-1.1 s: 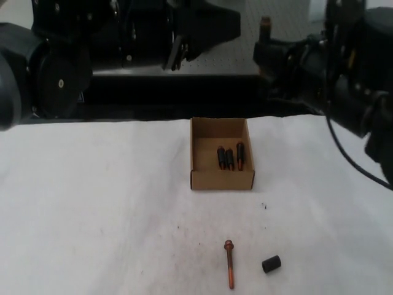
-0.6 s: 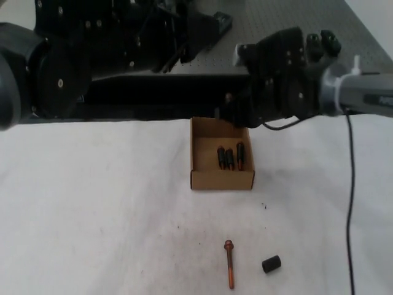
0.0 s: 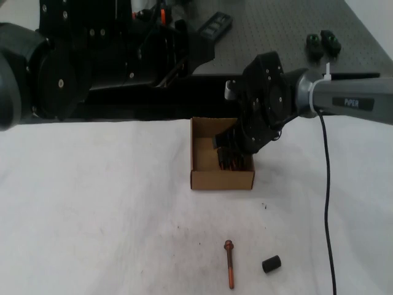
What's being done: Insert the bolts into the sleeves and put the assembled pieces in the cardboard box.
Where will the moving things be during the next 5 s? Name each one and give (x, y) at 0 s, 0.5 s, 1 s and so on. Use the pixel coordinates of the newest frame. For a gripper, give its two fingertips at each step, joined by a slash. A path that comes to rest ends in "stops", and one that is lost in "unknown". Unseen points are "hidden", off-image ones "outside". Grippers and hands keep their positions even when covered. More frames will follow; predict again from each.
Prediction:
copper bolt: (230, 264) (230, 264) (230, 264) (229, 261) (228, 257) (283, 168) (352, 181) (360, 187) (358, 187) (326, 142) (286, 85)
left gripper: (214, 49)/(209, 44) (205, 46)/(200, 41) (196, 42)/(191, 37) (190, 51)/(184, 43) (186, 68)/(180, 54) (201, 103)/(192, 87) (268, 230)/(255, 219) (277, 270)/(266, 260) (275, 272)/(267, 262) (266, 224)/(259, 214) (255, 165)/(249, 155)
right gripper: (222, 160)/(232, 159) (225, 193)/(236, 191) (227, 226)/(241, 224) (227, 245)/(239, 243) (224, 255)/(234, 253) (279, 167)/(287, 165) (345, 180)/(353, 177) (352, 185)/(361, 182) (350, 186)/(359, 182) (318, 140)/(326, 134) (279, 82)/(285, 75)

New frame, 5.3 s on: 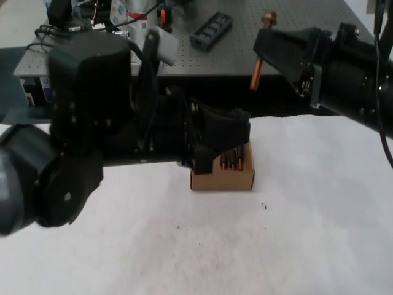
copper bolt: (262, 50) (254, 57) (251, 67) (246, 71) (224, 100) (216, 130) (217, 146) (216, 153) (216, 159) stops
black sleeve: (239, 122) (240, 113) (241, 112) (238, 104) (222, 104) (217, 123) (218, 140) (217, 150) (216, 157) stops
left gripper: (249, 129)/(243, 120) (249, 121)/(243, 111) (250, 120)/(244, 110) (247, 111)/(240, 102) (228, 105)/(219, 102) (222, 122)/(212, 120) (219, 127)/(208, 126) (212, 115)/(201, 114) (198, 84)/(185, 81) (155, 144)/(146, 136) (91, 211)/(85, 200)
right gripper: (255, 47)/(261, 39) (248, 53)/(253, 45) (244, 63)/(249, 55) (255, 60)/(260, 52) (307, 55)/(311, 45) (335, 71)/(339, 61) (344, 82)/(348, 72) (349, 81)/(353, 70) (357, 92)/(361, 80) (350, 192)/(353, 181) (349, 251)/(352, 240)

